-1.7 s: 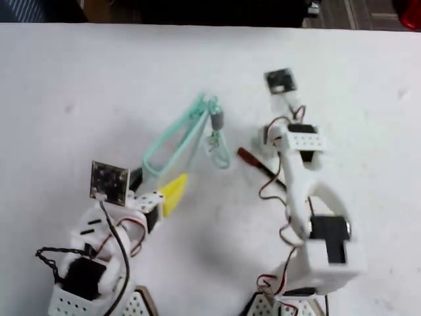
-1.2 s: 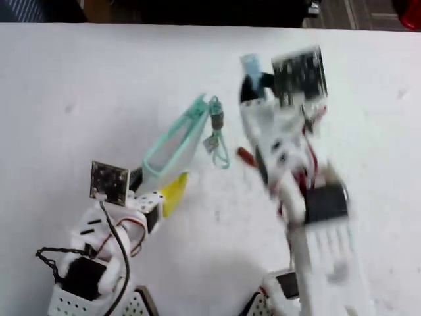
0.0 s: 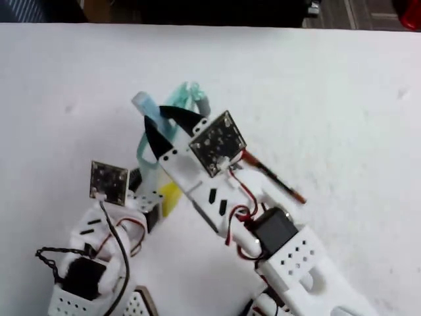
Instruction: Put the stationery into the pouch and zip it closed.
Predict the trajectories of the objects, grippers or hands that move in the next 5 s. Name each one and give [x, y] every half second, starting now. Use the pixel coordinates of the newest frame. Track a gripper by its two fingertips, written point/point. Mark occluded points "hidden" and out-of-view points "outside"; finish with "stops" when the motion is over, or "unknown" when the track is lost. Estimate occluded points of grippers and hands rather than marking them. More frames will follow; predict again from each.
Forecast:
translucent zip pouch with teal trim: [172, 140] [176, 144] [177, 146] [166, 142] [160, 139] [160, 139] [160, 139] [161, 139] [164, 142] stops
dark pen with red cap: [272, 175] [272, 175] [272, 175] [272, 175] [272, 175] [273, 175] [277, 161] [261, 105] [151, 93] [135, 96] [143, 108]
left gripper: [151, 164]/[187, 173] [148, 162]/[182, 171] [145, 161]/[177, 169] [142, 161]/[169, 166] [141, 161]/[164, 164] [141, 161]/[164, 164] [141, 161]/[164, 164] [141, 161]/[166, 165] [142, 161]/[175, 168] stops
right gripper: [145, 115]/[159, 107] [159, 128]/[180, 112] [179, 140]/[206, 119] [223, 144]/[249, 129] [252, 149]/[274, 139] [255, 156]/[271, 149] [264, 144]/[270, 141] [250, 93]/[259, 89] [137, 85]/[151, 76] [119, 89]/[132, 80] [128, 100]/[141, 92]

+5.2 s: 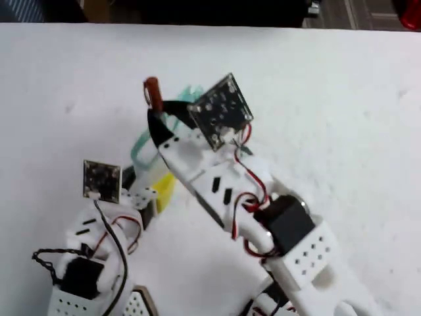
translucent zip pouch with teal trim: [166, 142] [165, 141] [165, 141] [164, 141] [159, 140] stops
dark pen with red cap: [161, 117] [161, 137] [162, 139] [161, 136] [157, 130] [155, 134] hidden hidden hidden hidden hidden
left gripper: [142, 161]/[176, 168] [141, 161]/[176, 167] [141, 161]/[176, 167] [141, 161]/[176, 167] [141, 161]/[176, 167] [141, 161]/[176, 166] [141, 161]/[174, 165] [140, 161]/[169, 165] [140, 161]/[168, 165] [140, 161]/[169, 164] [141, 162]/[173, 166]
right gripper: [149, 109]/[161, 101] [159, 112]/[194, 88] [162, 119]/[194, 100] [161, 118]/[188, 102] [152, 113]/[164, 108] [151, 120]/[162, 112] [154, 122]/[168, 115] [150, 123]/[173, 114] [140, 131]/[176, 121] [137, 128]/[175, 120] [145, 128]/[171, 121]

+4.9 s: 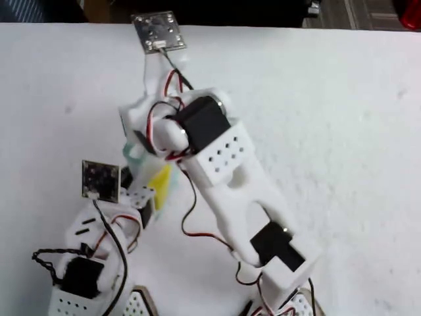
translucent zip pouch with teal trim: [157, 140] [168, 135] [170, 136] [193, 115] [219, 115] [215, 155] [222, 163] [221, 154] [217, 152] [212, 153] [205, 168]
orange pen: hidden hidden hidden hidden hidden hidden [228, 146] [218, 136] [213, 131] [209, 126] hidden
left gripper: [140, 161]/[170, 164] [145, 167]/[187, 176] [145, 170]/[188, 180] [137, 165]/[181, 174] [128, 165]/[172, 169] [111, 159]/[155, 155] [151, 167]/[195, 175] [149, 169]/[187, 181] [152, 165]/[189, 184] [153, 163]/[190, 189] [144, 163]/[185, 198]
right gripper: [141, 129]/[171, 121] [161, 126]/[169, 120] [164, 129]/[171, 122] [185, 105]/[192, 99] [217, 110]/[221, 104] [223, 157]/[224, 149] [214, 173]/[214, 165] [208, 162]/[207, 153] [204, 158]/[204, 149] [200, 159]/[201, 149] [195, 179]/[195, 164]

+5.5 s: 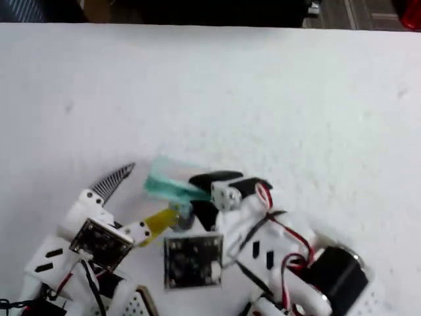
translucent zip pouch with teal trim: [197, 184] [188, 201] [195, 188] [194, 178] [190, 160] [179, 139] [175, 135] [170, 136] [160, 142] [161, 149] [162, 149]
left gripper: [135, 163]/[180, 207] [156, 172]/[187, 232] [176, 184]/[189, 227] [178, 179]/[192, 203] [175, 162]/[190, 175] [160, 144]/[176, 155] [156, 141]/[173, 151] [149, 146]/[166, 156] [141, 156]/[165, 167] [138, 160]/[160, 163] [139, 160]/[161, 162]
right gripper: [190, 199]/[189, 180] [185, 216]/[182, 202] [184, 206]/[178, 190] [191, 186]/[188, 152] [193, 167]/[199, 124] [183, 162]/[195, 126] [174, 149]/[185, 116] [162, 147]/[167, 135] [158, 137]/[162, 129] [160, 139]/[165, 131] [161, 131]/[167, 119]

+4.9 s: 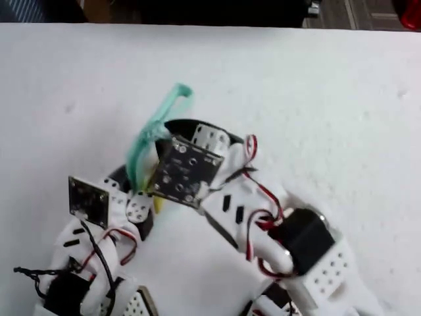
translucent zip pouch with teal trim: [161, 149] [164, 149] [167, 149] [168, 148] [168, 147] [168, 148] [168, 147] [166, 147] [162, 148] [156, 133] [163, 117]
left gripper: [138, 160]/[160, 162] [143, 160]/[166, 161] [145, 159]/[168, 159] [143, 158]/[166, 158] [144, 159]/[167, 158] [144, 159]/[167, 158] [145, 158]/[167, 157] [145, 157]/[166, 157] [146, 156]/[165, 158] [143, 161]/[169, 168] [132, 164]/[167, 172]
right gripper: [159, 135]/[164, 123] [170, 114]/[176, 104] [189, 94]/[195, 86] [208, 84]/[215, 77] [213, 87]/[222, 77] [222, 102]/[248, 78] [186, 124]/[229, 96] [136, 128]/[182, 114] [142, 127]/[176, 119] [144, 103]/[166, 98] [166, 79]/[179, 76]

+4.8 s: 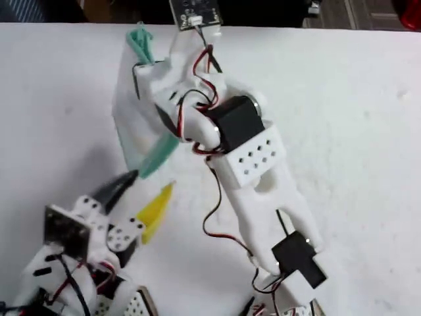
translucent zip pouch with teal trim: [151, 109] [181, 129] [210, 149] [211, 154] [211, 159] stops
dark pen with red cap: hidden hidden [227, 146] [227, 153] [228, 158] stops
orange pen: hidden hidden [185, 144] [187, 149] [188, 153] stops
left gripper: [138, 171]/[174, 182] [122, 153]/[157, 157] [106, 136]/[139, 132] [109, 135]/[137, 132] [112, 135]/[134, 132] [111, 132]/[113, 132] [84, 155]/[87, 156] [58, 179]/[60, 180] [63, 182]/[66, 183] [90, 172]/[93, 173] [116, 163]/[120, 163]
right gripper: [141, 66]/[155, 63] [204, 98]/[215, 96] [266, 129]/[276, 130] [265, 139]/[277, 139] [264, 144]/[279, 144] [268, 145]/[288, 145] [282, 162]/[296, 162] [296, 180]/[305, 179] [291, 180]/[296, 178] [272, 167]/[277, 166] [253, 155]/[258, 154]

